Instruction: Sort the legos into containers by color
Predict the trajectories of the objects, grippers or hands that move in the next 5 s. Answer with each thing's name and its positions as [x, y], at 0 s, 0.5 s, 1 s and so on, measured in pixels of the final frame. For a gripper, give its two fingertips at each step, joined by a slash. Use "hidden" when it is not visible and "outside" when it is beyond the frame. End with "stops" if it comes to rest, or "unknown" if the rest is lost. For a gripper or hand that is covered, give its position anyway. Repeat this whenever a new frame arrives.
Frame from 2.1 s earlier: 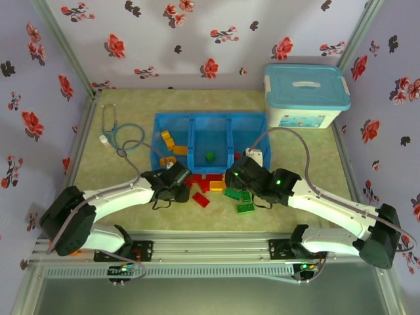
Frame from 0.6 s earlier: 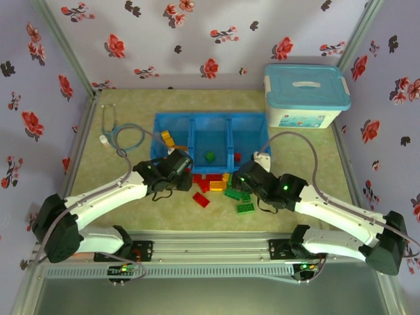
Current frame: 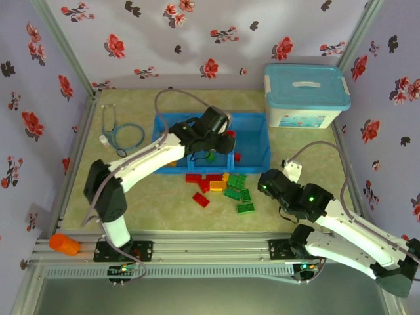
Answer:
red lego brick: [229, 135] [246, 152] [248, 157] [249, 157] [249, 157] [249, 157] [249, 157] [249, 157] [249, 157] hidden hidden
green lego brick: [245, 209] [245, 209] [245, 209] [245, 209] [245, 209] [244, 209] hidden hidden [219, 159] hidden [220, 159]
small green lego brick: [210, 156] [210, 156] hidden [210, 156] [210, 156] [210, 156] [210, 156] [210, 156] hidden [201, 140] [201, 140]
robot's left gripper: [224, 143]/[231, 144] [239, 132]/[255, 136] [215, 144]/[233, 148] [183, 171]/[201, 174] [172, 180]/[189, 182] [166, 182]/[184, 184] [159, 192]/[177, 192] [157, 201]/[173, 200] [157, 202]/[173, 202] [171, 204]/[189, 207] [188, 201]/[208, 207]
robot's right gripper: [266, 178]/[285, 185] [265, 179]/[283, 185] [256, 184]/[275, 188] [240, 197]/[263, 198] [234, 205]/[256, 205] [237, 208]/[251, 207] [226, 195]/[241, 194] [206, 155]/[220, 154] [198, 143]/[222, 141] [213, 149]/[238, 149] [227, 164]/[252, 166]

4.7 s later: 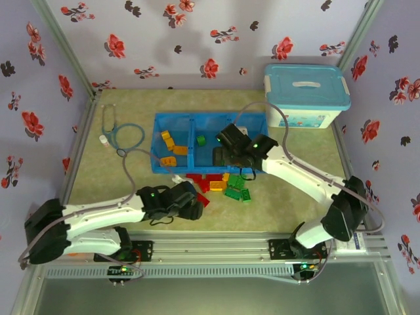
red lego brick: [201, 199] hidden hidden hidden hidden hidden hidden [249, 134] stops
robot's left gripper: [179, 204]/[199, 208] [191, 200]/[211, 208] [194, 199]/[213, 207] [199, 198]/[211, 204] [200, 197]/[206, 201] [226, 149]/[233, 151] [238, 138]/[249, 142] [228, 134]/[245, 140] [192, 162]/[209, 166] [170, 179]/[187, 182] [166, 182]/[182, 184]
robot's right gripper: [220, 157]/[245, 158] [232, 168]/[257, 171] [239, 174]/[264, 178] [241, 177]/[266, 181] [244, 176]/[268, 181] [265, 178]/[289, 188] [266, 182]/[291, 191] [258, 186]/[282, 192] [244, 193]/[261, 194] [242, 198]/[255, 199] [244, 199]/[251, 199]

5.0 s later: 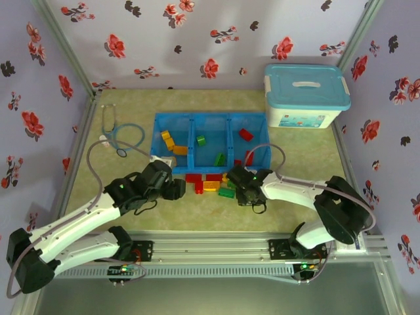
red lego brick: [199, 188] [199, 188] [199, 188] hidden hidden hidden hidden hidden hidden [241, 148] [249, 143]
robot's left gripper: [166, 182]/[182, 184] [160, 200]/[175, 200] [158, 206]/[174, 205] [160, 202]/[178, 202] [182, 190]/[199, 191] [193, 187]/[206, 188] [193, 187]/[202, 188] [199, 179]/[206, 180] [233, 149]/[240, 150] [238, 136]/[254, 140] [214, 146]/[232, 151]
robot's right gripper: [244, 199]/[251, 199] [228, 171]/[236, 170] [207, 152]/[214, 151] [202, 146]/[222, 143] [229, 161]/[251, 160] [246, 176]/[268, 177] [249, 178]/[270, 181] [258, 178]/[280, 183] [263, 188]/[284, 194] stops

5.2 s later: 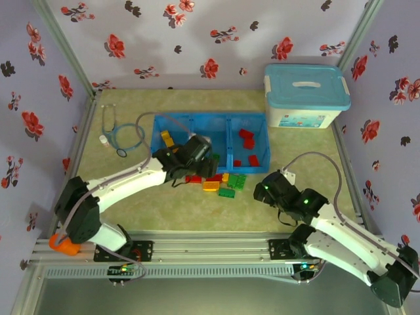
robot's left gripper: [198, 163]/[213, 166] [191, 175]/[201, 177] [192, 176]/[202, 177] [195, 179]/[204, 179] [182, 190]/[198, 191] [189, 191]/[209, 195] [189, 190]/[207, 195] [190, 192]/[204, 196] [191, 164]/[205, 166] [224, 135]/[238, 138] [238, 133]/[252, 137]

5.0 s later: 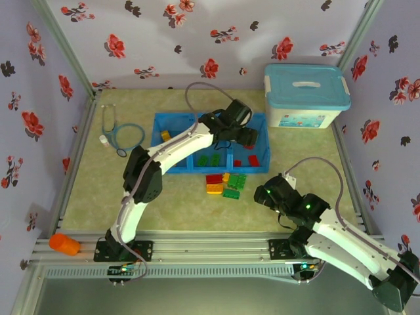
green lego brick: [231, 194] [231, 194] [231, 194] hidden hidden hidden hidden hidden hidden [209, 156] [209, 156]
robot's left gripper: [238, 133]/[252, 137] [230, 135]/[249, 140] [198, 154]/[218, 159] [171, 175]/[191, 177] [161, 179]/[182, 180] [161, 181]/[181, 182] [160, 182]/[180, 183] [154, 191]/[174, 190] [152, 193]/[172, 192] [164, 195]/[184, 196] [193, 190]/[212, 192]
robot's right gripper: [260, 193]/[279, 200] [258, 194]/[277, 201] [243, 193]/[264, 199] [224, 190]/[245, 194] [222, 191]/[239, 194] [227, 192]/[241, 195] [223, 178]/[237, 180] [207, 152]/[222, 153] [197, 145]/[219, 146] [206, 146]/[230, 148] [226, 164]/[250, 168]

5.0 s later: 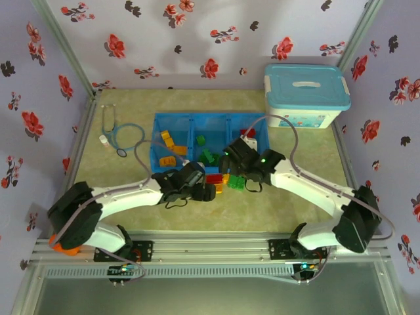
yellow-orange lego brick: [214, 188] hidden hidden hidden hidden [180, 156] [180, 160] stops
red lego brick: [214, 179] [214, 179] [214, 179] [214, 179] [214, 179] [214, 179] hidden hidden hidden hidden [205, 196]
robot's left gripper: [193, 190]/[212, 192] [205, 188]/[221, 189] [207, 190]/[216, 190] [204, 186]/[209, 187] [174, 160]/[179, 160] [158, 150]/[174, 147] [149, 162]/[165, 159] [140, 179]/[156, 175] stops
robot's right gripper: [226, 164]/[250, 168] [236, 168]/[259, 173] [239, 171]/[262, 176] [240, 173]/[262, 179] [241, 177]/[263, 183] [239, 179]/[260, 185] [217, 181]/[236, 181] [195, 183]/[214, 179] [195, 186]/[212, 180] [187, 200]/[205, 192] [197, 192]/[218, 188]

